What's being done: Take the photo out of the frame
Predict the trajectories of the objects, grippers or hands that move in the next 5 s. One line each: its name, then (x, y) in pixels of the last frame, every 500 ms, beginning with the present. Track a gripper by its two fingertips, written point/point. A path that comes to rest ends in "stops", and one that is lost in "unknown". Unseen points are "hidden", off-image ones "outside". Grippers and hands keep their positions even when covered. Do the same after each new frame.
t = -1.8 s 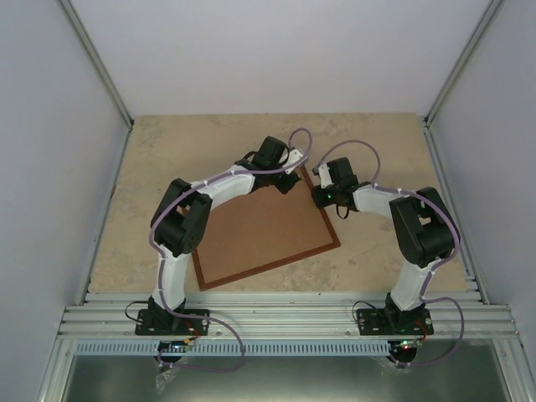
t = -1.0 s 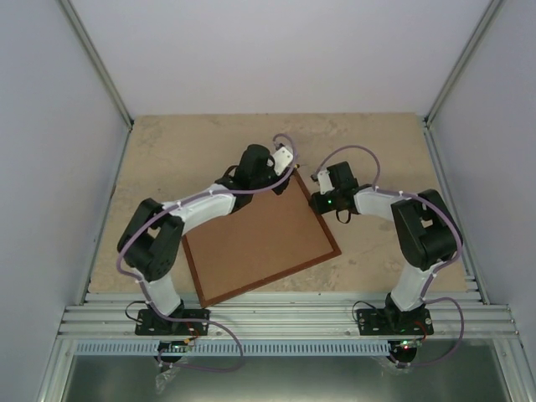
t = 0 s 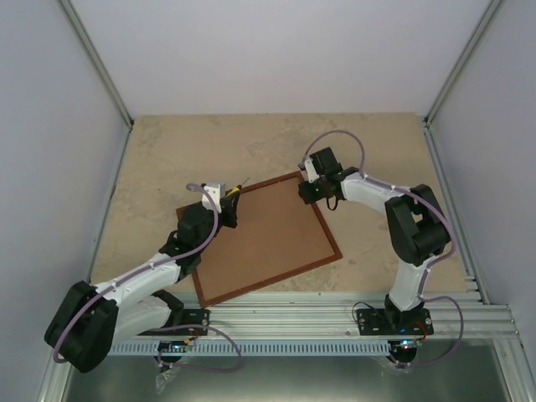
brown wooden picture frame: (255, 234) (255, 234) (255, 234) (265, 229) (276, 224) stops
brown backing board: (255, 234) (255, 234) (255, 234) (265, 229) (276, 224) stops
yellow-handled screwdriver: (235, 189) (234, 189) (232, 188) (220, 186) (205, 184) (182, 192) (179, 191) (196, 200) (203, 201) stops
robot's left gripper: (234, 191)/(238, 192) (232, 191)/(236, 192) (230, 191)/(234, 191) (226, 190)/(230, 190) (204, 187)/(208, 186) (179, 191)/(182, 189) (180, 191)/(181, 188) (173, 196)/(177, 186) (175, 197)/(184, 186) (197, 226)/(208, 217) (210, 232)/(222, 225)
robot's right gripper: (300, 194)/(312, 189) (301, 197)/(311, 193) (305, 193)/(312, 191) (314, 190)/(318, 188) (330, 192)/(339, 191) (321, 188)/(338, 184) (321, 185)/(338, 181) (321, 185)/(338, 181) (323, 190)/(341, 186) (330, 211)/(350, 210) (328, 218)/(348, 219)

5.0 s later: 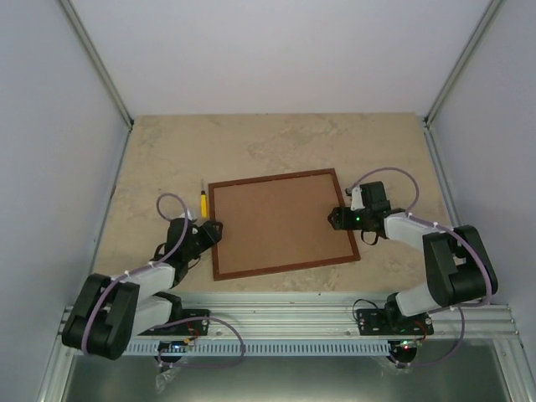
brown wooden picture frame: (280, 223) (286, 199) (286, 198) (286, 198) (287, 198) (287, 198) (285, 198) (286, 197) (288, 195) stops
brown backing board: (280, 223) (286, 199) (286, 198) (286, 198) (287, 198) (287, 198) (285, 198) (286, 197) (288, 195) stops
robot's left gripper: (211, 232)/(222, 224) (220, 202)/(232, 195) (212, 201)/(227, 195) (213, 217)/(228, 213) (220, 218)/(230, 217) (221, 218)/(225, 217) (218, 214)/(222, 213) (218, 215)/(222, 214) (222, 212)/(226, 211) (210, 198)/(222, 194) (181, 196)/(198, 188)
robot's right gripper: (328, 218)/(348, 218) (332, 198)/(352, 200) (331, 197)/(353, 197) (305, 216)/(326, 208) (289, 228)/(308, 213) (279, 244)/(295, 224) (276, 256)/(285, 234) (276, 239)/(282, 221) (278, 226)/(281, 217) (280, 223)/(282, 217) (279, 215)/(282, 209)

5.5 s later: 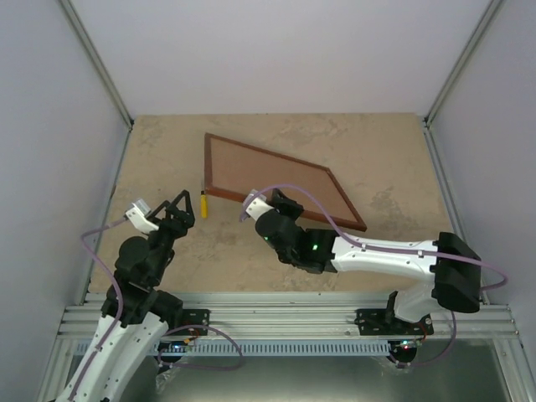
brown wooden picture frame: (272, 180) (256, 163) (255, 163) (245, 176) (262, 173) (273, 183) (282, 196) (278, 209) stops
brown backing board: (272, 179) (256, 162) (264, 157) (291, 167) (303, 163) (306, 163) stops
blue landscape photo: hidden hidden hidden (245, 176) (266, 174) (275, 183) (283, 198) (274, 209) stops
white mat border: hidden hidden (257, 163) (245, 176) (266, 174) (275, 184) (283, 199) (273, 209) stops
robot's left gripper: (168, 202)/(186, 192) (168, 203)/(187, 193) (171, 203)/(189, 193) (168, 203)/(187, 193) (164, 203)/(184, 192) (168, 202)/(187, 192) (187, 207)/(207, 196) (199, 215)/(221, 204) (206, 222)/(230, 214) (210, 223)/(234, 216) (211, 222)/(236, 215)
robot's right gripper: (270, 196)/(275, 189) (258, 179)/(262, 175) (257, 165)/(261, 162) (260, 167)/(264, 165) (287, 158)/(290, 157) (305, 163)/(307, 163) (315, 175)/(317, 177) (312, 191)/(314, 193) (316, 191)/(322, 194) (323, 187)/(334, 190) (318, 201)/(334, 200)

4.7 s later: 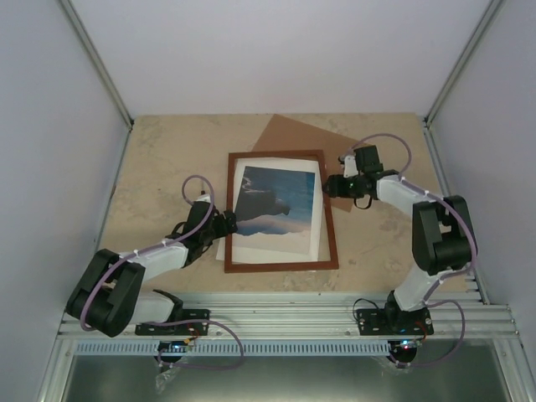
brown wooden picture frame: (279, 211) (279, 211) (284, 210) (296, 209) (308, 203) (313, 201) (314, 201) (315, 201) (317, 200) (320, 199) (322, 199)
white mat border: (273, 210) (273, 210) (273, 210) (273, 211) (274, 211) (275, 211) (282, 209) (289, 207) (293, 206) (297, 206) (299, 206)
robot's left gripper: (211, 222)/(235, 215) (213, 222)/(237, 216) (213, 222)/(237, 216) (212, 222)/(237, 215) (212, 223)/(237, 216) (218, 220)/(242, 214) (227, 222)/(249, 216) (235, 225)/(257, 220) (241, 225)/(263, 221) (254, 226)/(276, 223) (227, 219)/(250, 211)
robot's right gripper: (323, 189)/(338, 189) (319, 208)/(334, 206) (326, 209)/(332, 209) (335, 207)/(342, 207) (356, 197)/(363, 197) (350, 190)/(367, 189) (330, 187)/(348, 184) (324, 188)/(342, 183) (319, 190)/(337, 185) (315, 193)/(332, 187) (284, 209)/(300, 197)

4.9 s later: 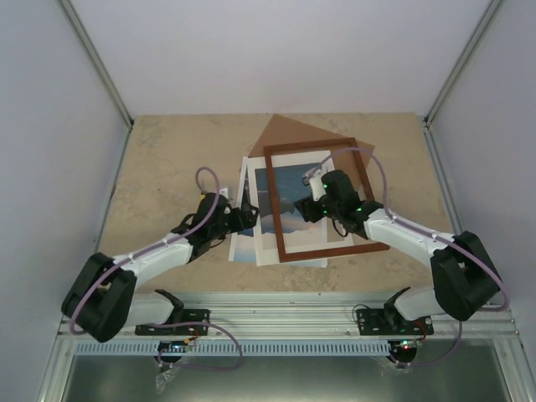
brown wooden picture frame: (322, 199) (322, 199) (324, 198) (329, 194) (334, 191) stops
white mat border: (299, 206) (299, 206) (301, 205) (307, 201) (312, 198) stops
robot's left gripper: (235, 216)/(259, 210) (213, 226)/(235, 214) (214, 234)/(236, 222) (222, 236)/(243, 224) (228, 238)/(251, 229) (220, 254)/(245, 243) (230, 256)/(254, 243) (235, 255)/(258, 241) stops
robot's right gripper: (295, 204)/(312, 194) (253, 235)/(267, 218) (252, 242)/(265, 224) (269, 234)/(284, 217) (271, 235)/(286, 217) (276, 226)/(294, 209) (280, 220)/(299, 204) (277, 222)/(295, 206) (268, 259)/(280, 237) (260, 271)/(272, 249) (254, 261)/(267, 242)

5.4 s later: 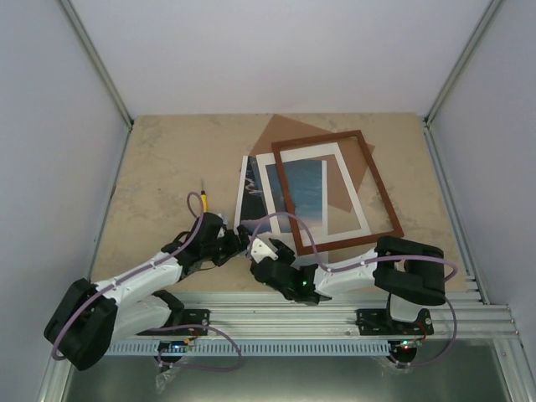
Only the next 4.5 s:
blue landscape photo: (281, 210) (281, 209) (281, 209) (281, 209) (281, 208) (261, 196) (225, 168) (230, 161) (247, 166) (254, 186)
robot's left gripper: (236, 249)/(257, 236) (226, 233)/(244, 218) (234, 231)/(250, 218) (243, 220)/(251, 213) (248, 213)/(248, 213) (234, 195)/(234, 195) (206, 167)/(206, 167) (201, 156)/(201, 156) (220, 175)/(220, 175) (222, 189)/(222, 189)
robot's right gripper: (255, 256)/(271, 239) (263, 253)/(279, 237) (263, 252)/(280, 236) (265, 250)/(283, 234) (266, 243)/(288, 225) (278, 235)/(308, 217) (274, 227)/(304, 208) (273, 216)/(302, 188) (277, 211)/(299, 176) (270, 211)/(278, 176)

